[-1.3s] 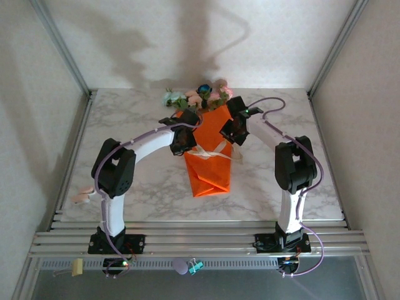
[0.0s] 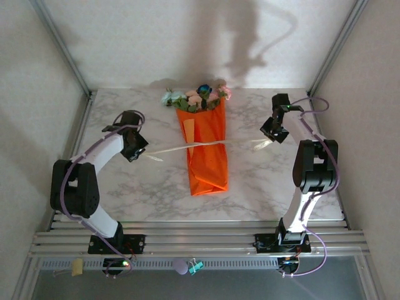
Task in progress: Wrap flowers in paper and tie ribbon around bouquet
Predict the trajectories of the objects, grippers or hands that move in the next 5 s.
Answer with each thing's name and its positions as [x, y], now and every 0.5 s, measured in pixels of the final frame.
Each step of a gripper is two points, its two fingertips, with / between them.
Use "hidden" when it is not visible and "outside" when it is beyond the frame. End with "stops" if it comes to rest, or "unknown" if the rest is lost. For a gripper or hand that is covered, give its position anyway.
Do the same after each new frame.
cream ribbon: [208, 144] [211, 147] [215, 150] [219, 152] [224, 153] [230, 154] [229, 152] [226, 150] stops
robot's left gripper: [140, 152]/[140, 152] [122, 148]/[122, 148] [115, 151]/[115, 151] [107, 148]/[107, 148] [121, 143]/[121, 143] [161, 120]/[161, 120] [163, 101]/[163, 101] [147, 100]/[147, 100] [146, 119]/[146, 119] [143, 101]/[143, 101] [139, 101]/[139, 101]
robot's right gripper: [270, 137]/[270, 138] [291, 146]/[291, 147] [298, 147]/[298, 147] [307, 151]/[307, 152] [301, 153]/[301, 154] [258, 143]/[269, 151] [163, 152]/[175, 145] [162, 129]/[162, 129] [179, 130]/[188, 127] [153, 143]/[167, 132] [159, 129]/[161, 128]

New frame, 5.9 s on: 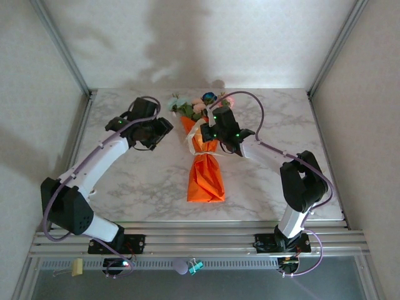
robot's left gripper: [160, 141]/[169, 130] [183, 147]/[188, 133] [206, 151]/[206, 136] [205, 150]/[206, 138] [203, 146]/[204, 136] [203, 148]/[204, 139] [202, 140]/[203, 132] [201, 137]/[202, 132] [202, 144]/[206, 132] [205, 153]/[210, 138] [204, 148]/[208, 133]
robot's right gripper: [203, 128]/[203, 127] [222, 131]/[222, 131] [229, 137]/[232, 139] [224, 140]/[230, 142] [215, 138]/[222, 137] [212, 138]/[219, 137] [216, 138]/[224, 138] [213, 139]/[221, 138] [215, 136]/[215, 136] [217, 132]/[217, 132] [221, 143]/[221, 143]

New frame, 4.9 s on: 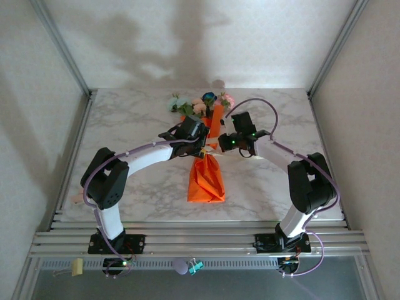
robot's left gripper: [204, 149]/[208, 133] [204, 144]/[207, 133] [203, 146]/[206, 138] [203, 144]/[206, 137] [204, 143]/[208, 135] [204, 144]/[209, 136] [203, 141]/[208, 133] [204, 152]/[205, 136] [201, 143]/[200, 127] stops
robot's right gripper: [221, 141]/[221, 141] [221, 142]/[222, 142] [221, 143]/[223, 142] [226, 143]/[232, 145] [225, 149]/[230, 151] [224, 147]/[228, 149] [226, 143]/[226, 143] [226, 119]/[226, 119] [229, 114]/[229, 114] [232, 126]/[232, 126] [231, 127]/[231, 127]

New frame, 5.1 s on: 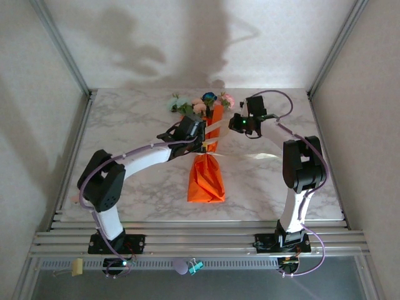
cream ribbon: [238, 149] [238, 149] [238, 149] [238, 150] [238, 151] [238, 152] [233, 149] [229, 147] [228, 146] [225, 145] [213, 143]
robot's left gripper: [206, 143]/[206, 126] [212, 146]/[215, 127] [207, 138]/[209, 121] [206, 133]/[208, 122] [209, 137]/[211, 124] [213, 142]/[216, 125] [218, 124]/[229, 117] [232, 155]/[241, 168] [251, 148]/[256, 159] [243, 148]/[243, 148] [217, 142]/[217, 142]
robot's right gripper: [230, 126]/[230, 126] [229, 123]/[229, 123] [230, 124]/[230, 124] [230, 131]/[231, 132] [258, 129]/[265, 135] [269, 152]/[273, 160] [266, 154]/[266, 155] [263, 151]/[263, 151] [262, 151]/[262, 151] [250, 145]/[250, 147] [228, 153]/[240, 149]

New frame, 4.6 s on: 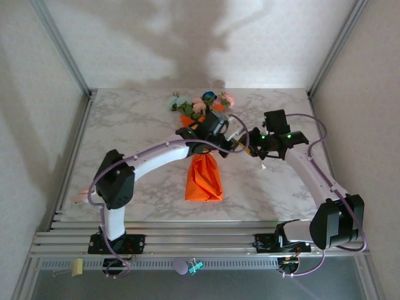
cream ribbon: [224, 144] [211, 142] [207, 140] stops
robot's left gripper: [237, 144]/[237, 144] [216, 141]/[216, 141] [214, 138]/[214, 138] [207, 131]/[207, 131] [211, 131]/[211, 131] [210, 136]/[210, 136] [207, 134]/[212, 132] [196, 119]/[206, 119] [205, 124]/[216, 129] [216, 128]/[219, 129] [215, 131]/[215, 131]
robot's right gripper: [240, 143]/[244, 147] [224, 155]/[237, 148] [208, 150]/[224, 134] [205, 145]/[214, 136] [200, 144]/[214, 129] [199, 141]/[207, 130] [203, 137]/[204, 137] [205, 136]/[205, 136] [203, 137]/[203, 137] [204, 138]/[204, 138] [205, 140]/[207, 138]

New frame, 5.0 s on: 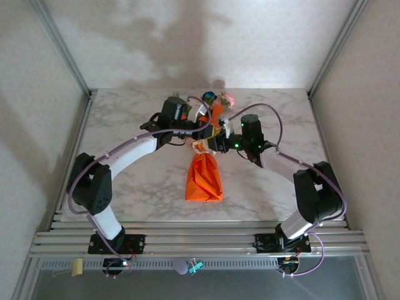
robot's left gripper: [215, 131]/[215, 131] [216, 130]/[216, 130] [216, 131]/[216, 131] [214, 131]/[214, 131] [195, 140]/[199, 131] [200, 148]/[200, 135] [205, 143]/[204, 129] [202, 143]/[202, 135] [199, 141]/[199, 141] [197, 141]/[197, 138] [198, 142]/[197, 133]
robot's right gripper: [205, 140]/[208, 137] [209, 142]/[219, 130] [206, 138]/[212, 130] [209, 135]/[209, 135] [211, 139]/[211, 139] [213, 141]/[213, 141] [212, 141]/[212, 141] [212, 142]/[212, 142] [209, 137]/[209, 137] [206, 136]/[206, 136] [205, 136]/[205, 136]

